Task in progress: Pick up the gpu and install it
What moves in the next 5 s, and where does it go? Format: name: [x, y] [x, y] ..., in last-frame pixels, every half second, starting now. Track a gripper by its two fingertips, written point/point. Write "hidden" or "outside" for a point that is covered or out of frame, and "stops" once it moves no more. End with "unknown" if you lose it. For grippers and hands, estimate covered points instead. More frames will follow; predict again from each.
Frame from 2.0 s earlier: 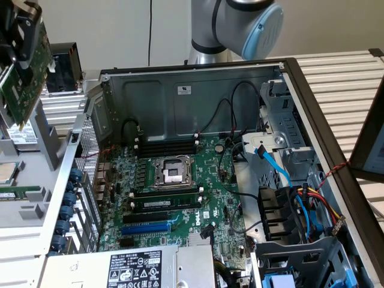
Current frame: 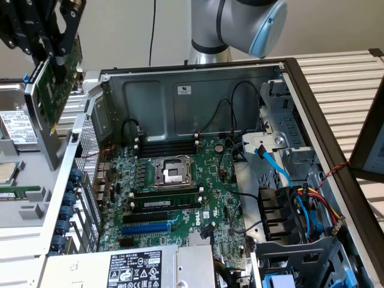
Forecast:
green graphics card with black fan: [55, 81] [68, 82] [81, 84] [94, 85] [105, 86] [114, 86] [120, 86] [133, 86] [148, 85] [161, 84] [172, 83]
gripper: [55, 90]/[40, 89] [72, 90]/[57, 89] [88, 90]/[73, 89] [100, 89]/[85, 88] [114, 88]/[99, 87] [122, 87]/[107, 87] [131, 86]/[116, 86] [149, 84]/[134, 84] [169, 83]/[154, 83] [188, 82]/[173, 82] [196, 82]/[180, 82]

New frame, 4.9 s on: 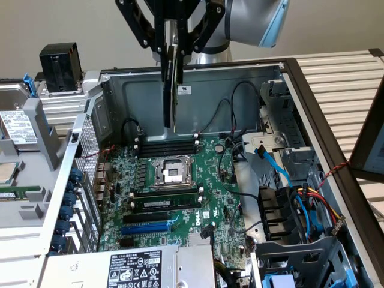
green graphics card with black fan: [172, 83] [176, 82] [180, 81] [183, 79] [183, 78] [187, 76] [191, 74] stops
gripper: [194, 82]/[179, 82] [199, 81]/[184, 82] [203, 80]/[187, 81] [206, 80]/[191, 80] [207, 79]/[192, 79] [212, 77]/[197, 77] [217, 75]/[202, 76] [217, 72]/[202, 73] stops

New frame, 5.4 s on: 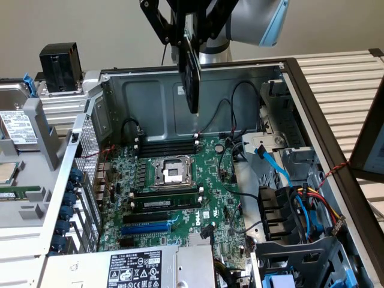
green graphics card with black fan: [188, 71] [186, 71] [184, 71] [182, 71] [180, 71] [178, 71] [176, 71] [174, 71] [172, 72] [171, 72] [169, 74]
gripper: [212, 73]/[197, 75] [210, 73]/[195, 76] [207, 74]/[193, 77] [205, 74]/[191, 78] [203, 75]/[190, 79] [200, 76]/[188, 80] [198, 77]/[187, 82] [196, 78]/[185, 83] [194, 79]/[184, 85] [192, 81]/[184, 86] [191, 82]/[183, 88]

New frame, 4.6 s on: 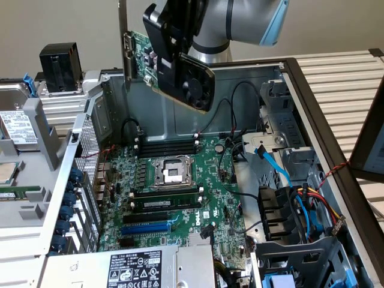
green graphics card with black fan: [170, 73] [169, 74] [168, 76] [168, 79] [168, 81] [167, 84] [168, 86] [168, 88] [167, 88] [166, 89] [158, 94]
gripper: [192, 81]/[184, 87] [191, 82]/[184, 88] [192, 84]/[186, 91] [193, 86]/[188, 92] [193, 88]/[190, 94] [194, 91]/[192, 97] [193, 92]/[192, 99] [193, 92]/[192, 99] [193, 92]/[192, 99] [190, 95]/[189, 102] [179, 101]/[177, 108]

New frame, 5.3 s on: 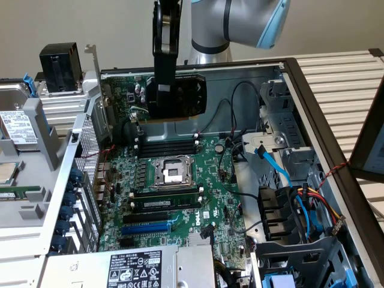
green graphics card with black fan: [154, 98] [152, 101] [150, 105] [148, 112] [146, 120] [146, 131] [146, 140] [146, 146] [145, 153] [144, 155] [143, 158]
gripper: [176, 105]/[174, 111] [174, 109]/[172, 116] [172, 113]/[170, 120] [168, 121]/[166, 128] [166, 129]/[165, 137] [167, 140]/[165, 148] [167, 149]/[166, 158] [167, 154]/[165, 163] [165, 158]/[163, 167] [164, 159]/[162, 168] [163, 162]/[161, 171]

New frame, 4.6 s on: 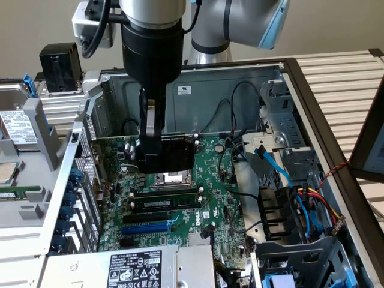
green graphics card with black fan: [144, 155] [143, 159] [143, 163] [143, 170] [143, 176] [143, 183] [143, 188] [142, 192] [141, 196] [140, 200] [138, 202]
gripper: [163, 160]/[162, 169] [163, 163]/[161, 171] [163, 169]/[162, 178] [163, 177]/[162, 186] [164, 184]/[162, 194] [165, 191]/[163, 200] [164, 196]/[162, 205] [162, 199]/[160, 209] [162, 204]/[160, 214] [161, 208]/[159, 218] [159, 210]/[157, 220]

